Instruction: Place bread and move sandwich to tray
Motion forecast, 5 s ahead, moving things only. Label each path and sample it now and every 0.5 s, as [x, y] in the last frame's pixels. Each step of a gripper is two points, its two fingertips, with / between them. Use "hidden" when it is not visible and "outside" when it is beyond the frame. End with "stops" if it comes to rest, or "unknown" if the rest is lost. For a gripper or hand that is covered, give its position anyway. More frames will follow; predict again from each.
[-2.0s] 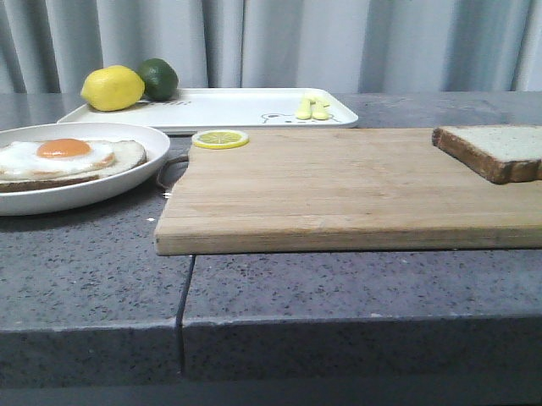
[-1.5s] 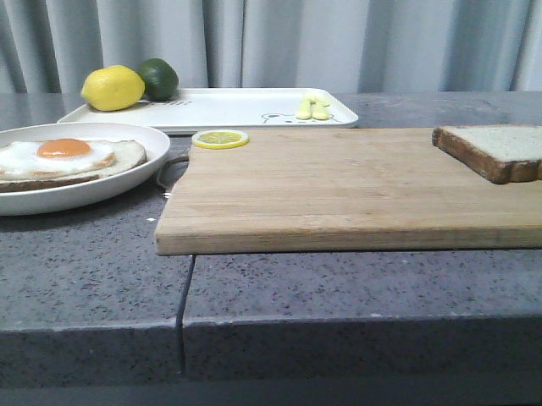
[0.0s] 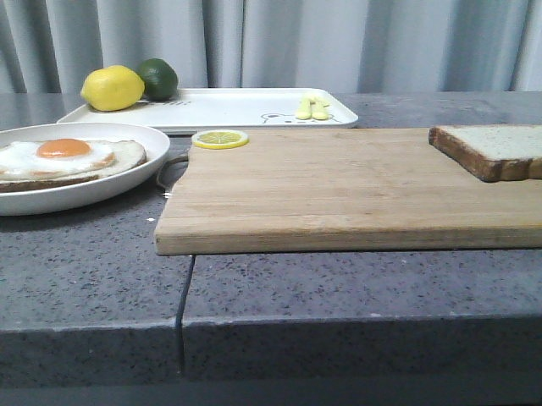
plain bread slice: [496, 151] [471, 66] [341, 4] [163, 17] [65, 64] [60, 120] [66, 128] stops
robot's right gripper: outside outside outside outside [115, 54]/[124, 67] [121, 94]/[130, 105] [120, 102]/[144, 132] [130, 100]/[157, 132] outside outside outside

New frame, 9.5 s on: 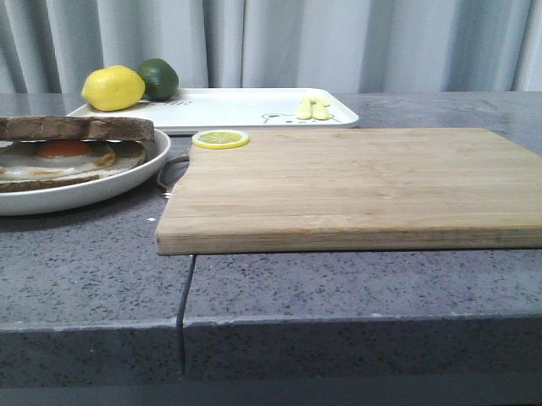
plain bread slice: [69, 129] [69, 129] [70, 129] [65, 116] [61, 107] hidden [171, 21] [204, 50] [221, 73] [224, 79] [224, 83]
round white plate: [58, 169] [58, 169] [59, 169] [55, 158] [64, 99] [105, 30] [163, 51] [198, 76] [214, 98] [217, 103] [218, 106]
fried egg: [53, 158] [53, 158] [54, 158] [50, 146] [57, 86] [100, 17] [165, 40] [198, 68] [214, 90] [217, 96] [218, 100]
sandwich base bread slice: [61, 169] [61, 169] [62, 169] [57, 157] [65, 97] [107, 27] [168, 48] [201, 75] [217, 98] [220, 103] [221, 106]
robot's left gripper: outside outside outside outside outside [2, 23]/[4, 22] [99, 56]/[101, 55] [140, 83]/[141, 82] [162, 111]/[163, 110] stops

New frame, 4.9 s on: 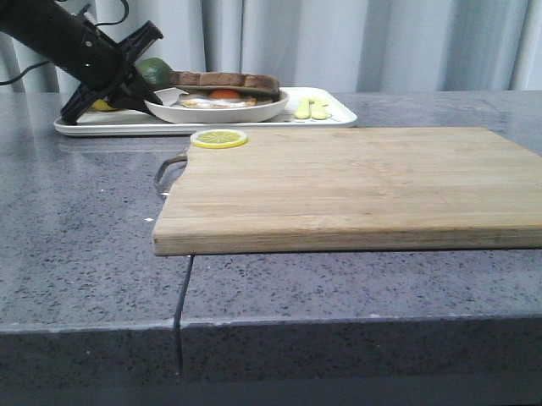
robot's left gripper: [162, 113]/[164, 112] [159, 114]/[171, 102] [158, 99]/[172, 85] [154, 95]/[170, 83] [122, 28]/[137, 15] outside outside outside outside outside outside

